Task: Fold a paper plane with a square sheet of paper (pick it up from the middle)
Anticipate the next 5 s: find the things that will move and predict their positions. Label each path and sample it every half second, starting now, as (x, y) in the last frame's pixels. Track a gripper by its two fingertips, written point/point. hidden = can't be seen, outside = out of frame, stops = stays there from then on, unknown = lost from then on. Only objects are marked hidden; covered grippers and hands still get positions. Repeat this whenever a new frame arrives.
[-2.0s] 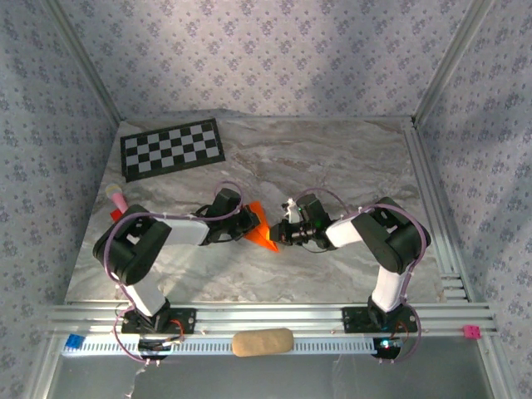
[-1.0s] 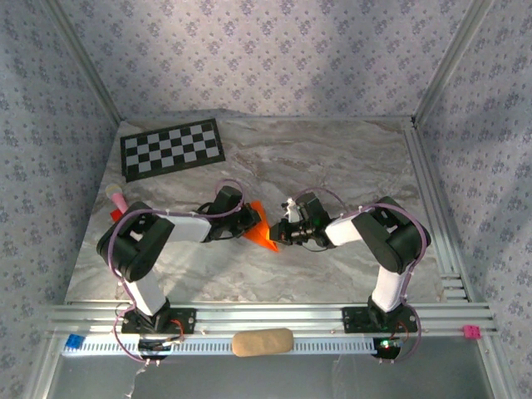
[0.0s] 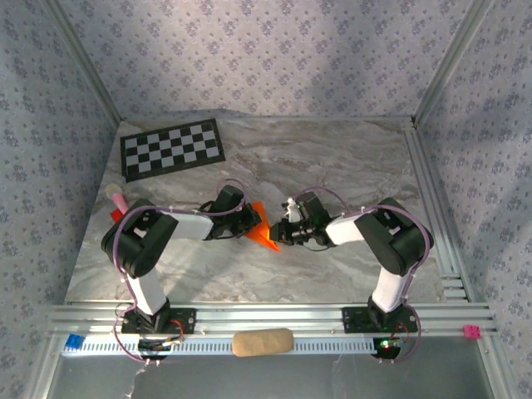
robot's right gripper: (268, 237)/(269, 238) (271, 241)/(273, 241) (271, 241)/(273, 242) (273, 244)/(274, 244) (273, 244)/(275, 245) (275, 248)/(277, 248) (278, 249)/(279, 249) (280, 250)/(283, 251) (268, 243)/(268, 243) (267, 245)/(267, 245) (273, 248)/(273, 248)

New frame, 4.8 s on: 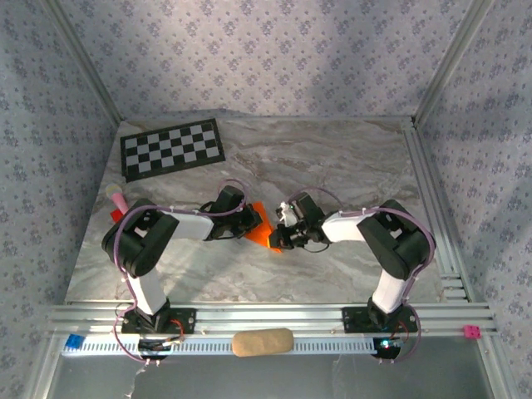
robot's left gripper: (260, 222)/(261, 221) (260, 223)/(261, 222) (260, 223)/(261, 222) (260, 223)/(261, 222) (260, 223)/(261, 222) (264, 224)/(265, 223) (263, 230)/(264, 229) (261, 227)/(261, 227) (261, 227)/(261, 226) (255, 222)/(256, 222) (249, 217)/(250, 217)
robot's right gripper: (269, 246)/(269, 246) (278, 252)/(278, 252) (280, 248)/(281, 248) (269, 235)/(270, 235) (272, 239)/(272, 239) (272, 239)/(272, 239) (272, 239)/(273, 239) (273, 238)/(273, 238) (266, 233)/(266, 233) (269, 238)/(270, 238) (270, 238)/(270, 238)

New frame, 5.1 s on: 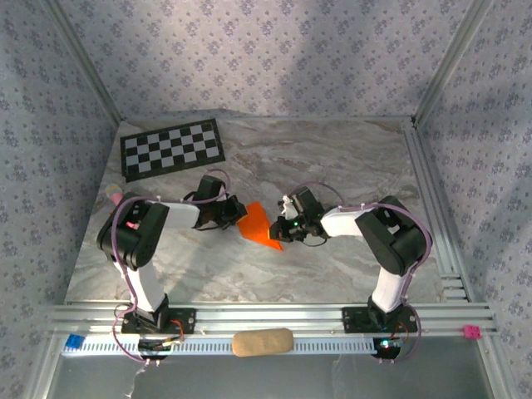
robot's left gripper: (245, 215)/(246, 214) (237, 208)/(238, 207) (234, 201)/(235, 200) (252, 219)/(253, 218) stops
robot's right gripper: (270, 238)/(270, 238) (270, 238)/(270, 238) (271, 238)/(271, 238) (271, 239)/(271, 239) (261, 233)/(262, 233) (265, 237)/(265, 237) (278, 248)/(279, 248) (283, 253)/(284, 253) (282, 246)/(288, 248) stops

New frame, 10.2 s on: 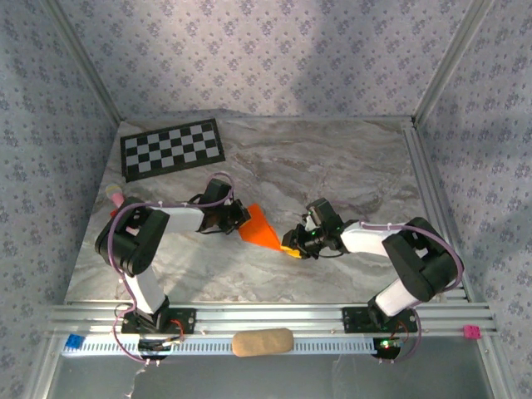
robot's left gripper: (248, 220)/(249, 219) (248, 220)/(249, 219) (248, 220)/(249, 219) (246, 220)/(248, 219) (246, 209)/(247, 207) (244, 216)/(246, 214) stops
robot's right gripper: (282, 247)/(287, 251) (280, 248)/(286, 252) (278, 248)/(284, 251) (281, 246)/(288, 250) (281, 247)/(288, 251) (278, 246)/(285, 251) (278, 247)/(284, 252) (277, 246)/(283, 251) (277, 242)/(283, 247) (276, 240)/(283, 245) (278, 233)/(288, 236)

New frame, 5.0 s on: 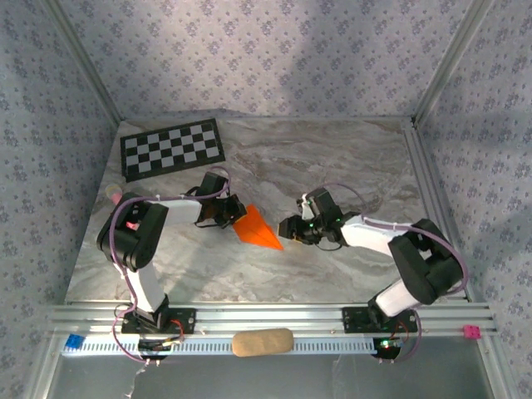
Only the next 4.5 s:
orange folded paper: (254, 228) (254, 228) (253, 229) (252, 229) (251, 229) (259, 224) (293, 206) (307, 201) (282, 215) (269, 222)
robot's left gripper: (244, 215)/(245, 214) (244, 215)/(245, 214) (244, 215)/(245, 214) (244, 215)/(245, 214) (244, 215)/(245, 214) (242, 207)/(247, 203) (229, 202)/(238, 195) (208, 205)/(219, 197) (192, 210)/(203, 201) (196, 212)/(207, 203)
robot's right gripper: (279, 233)/(289, 237) (271, 236)/(280, 237) (270, 242)/(277, 243) (268, 243)/(273, 244) (267, 243)/(271, 244) (272, 242)/(272, 242) (297, 226)/(298, 226) (331, 214)/(331, 214) (286, 237)/(288, 235) (280, 236)/(286, 234)

